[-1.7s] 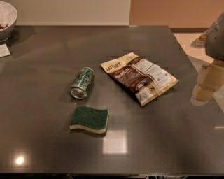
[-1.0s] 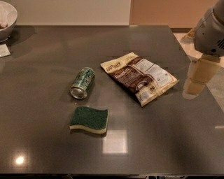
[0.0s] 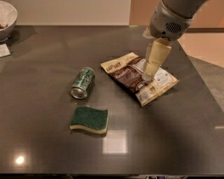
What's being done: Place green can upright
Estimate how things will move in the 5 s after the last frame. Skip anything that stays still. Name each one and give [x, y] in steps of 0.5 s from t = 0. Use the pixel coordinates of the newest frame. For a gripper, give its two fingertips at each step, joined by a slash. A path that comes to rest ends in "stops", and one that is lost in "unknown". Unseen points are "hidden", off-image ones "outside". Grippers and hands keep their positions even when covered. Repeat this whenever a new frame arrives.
robot gripper: [146, 79]/[144, 35] [122, 77]/[131, 36] [103, 78]/[122, 41] [91, 75]/[121, 45] [83, 72]/[119, 48] [77, 68]/[117, 49] [70, 64]/[114, 51] [63, 68]/[111, 57] [60, 74]/[109, 64] [59, 79]/[107, 72] [65, 83]/[102, 78]

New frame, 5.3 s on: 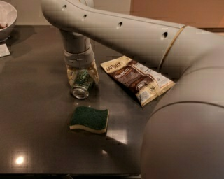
green can: [83, 83] [86, 78] [87, 68] [87, 63] [86, 59] [88, 60] [87, 61] [77, 52] [75, 46] [66, 46] [68, 48]
robot gripper: [72, 86]/[97, 83] [75, 81]/[98, 77] [76, 72]/[98, 67] [76, 67]/[97, 62] [75, 63]/[95, 56] [77, 65]/[95, 57] [77, 65]/[93, 57] [66, 55]/[83, 45] [65, 48]/[81, 37] [56, 49]/[73, 37] [58, 51]/[75, 39]

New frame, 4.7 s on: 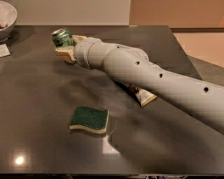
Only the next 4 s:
green can: [65, 47] [70, 49] [73, 53] [75, 59] [77, 65] [79, 67] [82, 70] [82, 71] [79, 72]
robot gripper: [56, 50]/[72, 37] [59, 52]/[77, 40] [62, 57]/[80, 45] [64, 62]/[82, 51] [67, 68]/[85, 57] [69, 70]/[87, 59] [71, 72]/[89, 62] [72, 73]/[89, 63] [69, 76]/[87, 65]

